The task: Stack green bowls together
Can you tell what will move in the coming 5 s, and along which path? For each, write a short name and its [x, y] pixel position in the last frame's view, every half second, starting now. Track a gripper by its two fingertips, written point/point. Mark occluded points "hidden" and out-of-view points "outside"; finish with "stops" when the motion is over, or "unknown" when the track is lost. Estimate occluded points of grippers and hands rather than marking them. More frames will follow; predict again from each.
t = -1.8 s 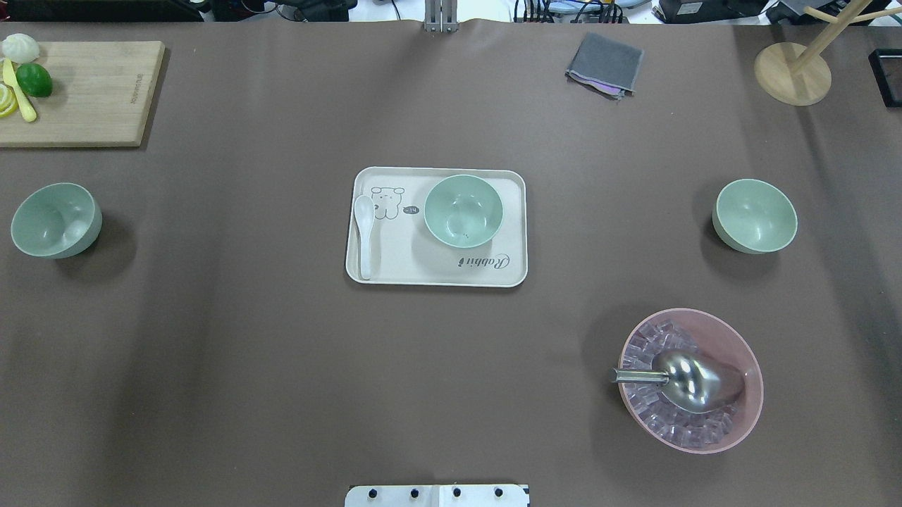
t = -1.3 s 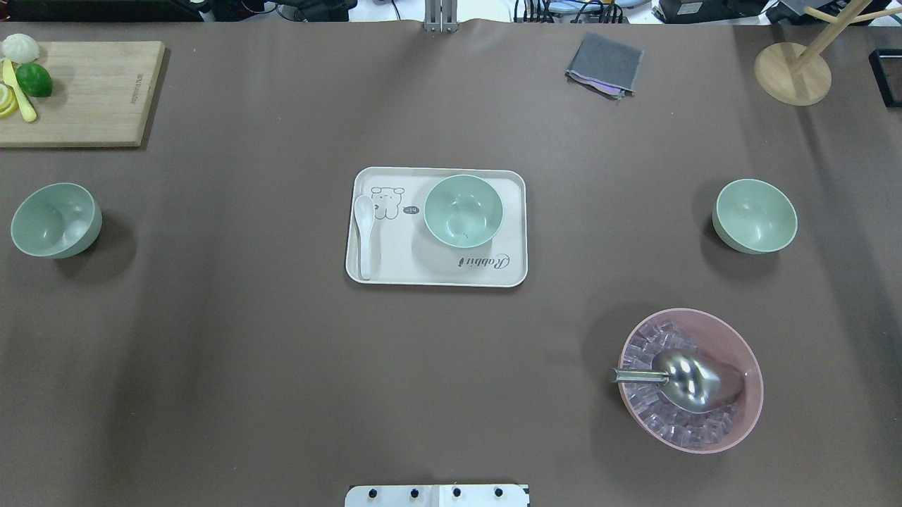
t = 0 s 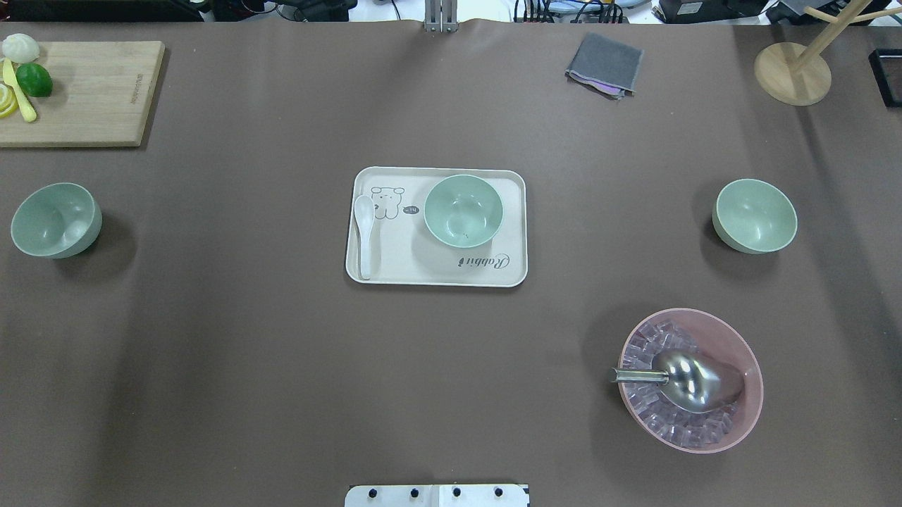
green bowl: [754, 215] [754, 215] [754, 215] [754, 215] [754, 215] [754, 215] [753, 215] [730, 207] [648, 173] [580, 165] [524, 175]
robot's right gripper: outside outside outside [838, 202]/[887, 197] [787, 214]/[833, 213] [770, 216]/[811, 217] [767, 224]/[801, 225] [770, 226]/[776, 226] [713, 193]/[715, 194] [558, 191]/[560, 192] [490, 213]/[493, 214]

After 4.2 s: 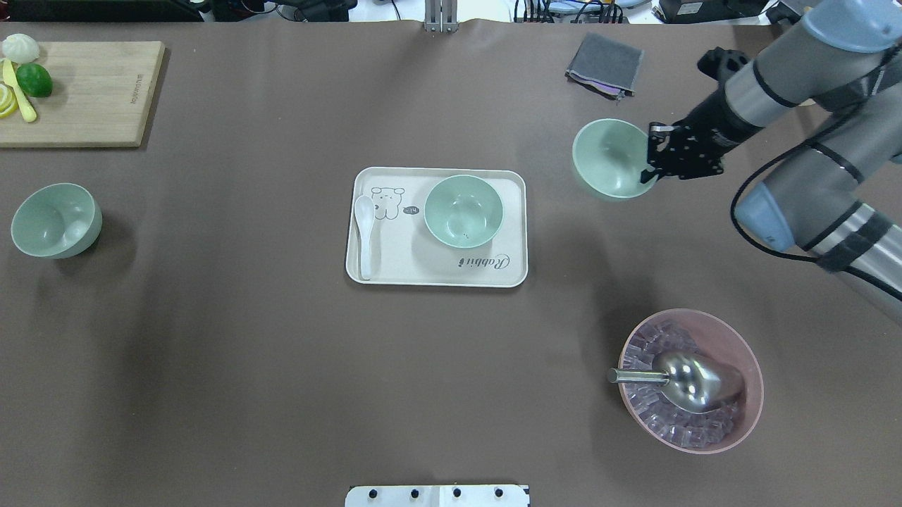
green bowl: [613, 159] [557, 169] [501, 179] [454, 186] [458, 195] [463, 204] stops
green bowl: [56, 221] [56, 221] [56, 221] [56, 221] [56, 221] [56, 221] [56, 221] [70, 218] [173, 181] [332, 191] [438, 195]
robot's left gripper: outside outside outside outside outside outside/[18, 219] outside/[43, 225] [38, 219]/[45, 219] [128, 184]/[130, 184] [299, 200]/[301, 199] [400, 209]/[402, 209]
robot's right gripper: [644, 182]/[646, 182] [515, 203]/[517, 204] [487, 215]/[489, 216] [487, 212]/[489, 214] [488, 211]/[491, 213] [494, 175]/[522, 193] [511, 156]/[556, 185] [539, 154]/[584, 182] [657, 147]/[703, 168] [807, 179]/[854, 188] [854, 207]/[900, 209]

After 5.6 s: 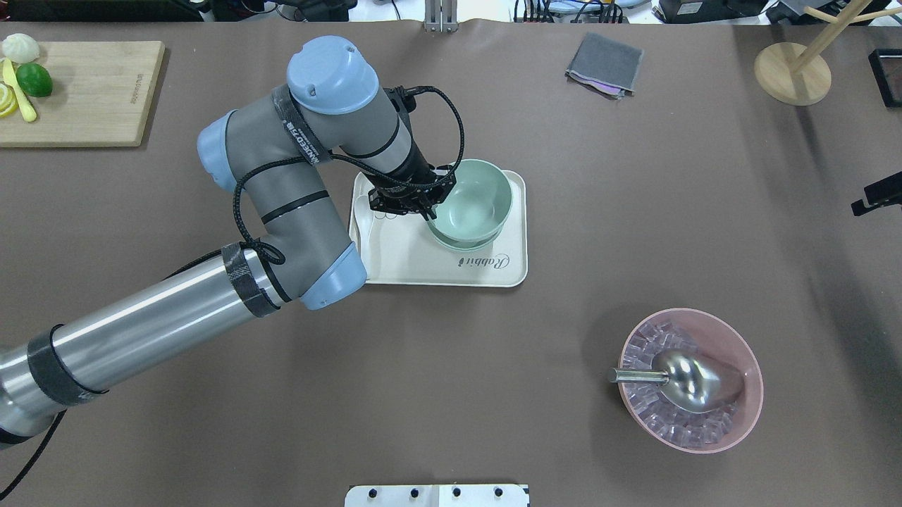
robot's left gripper: [430, 213]/[432, 212] [416, 216]/[443, 208] [335, 213]/[386, 198] [149, 205]/[205, 212] outside outside outside stops
robot's right gripper: [857, 210]/outside [858, 212]/outside [863, 214]/outside [877, 213]/outside [891, 211]/outside outside outside outside outside outside outside

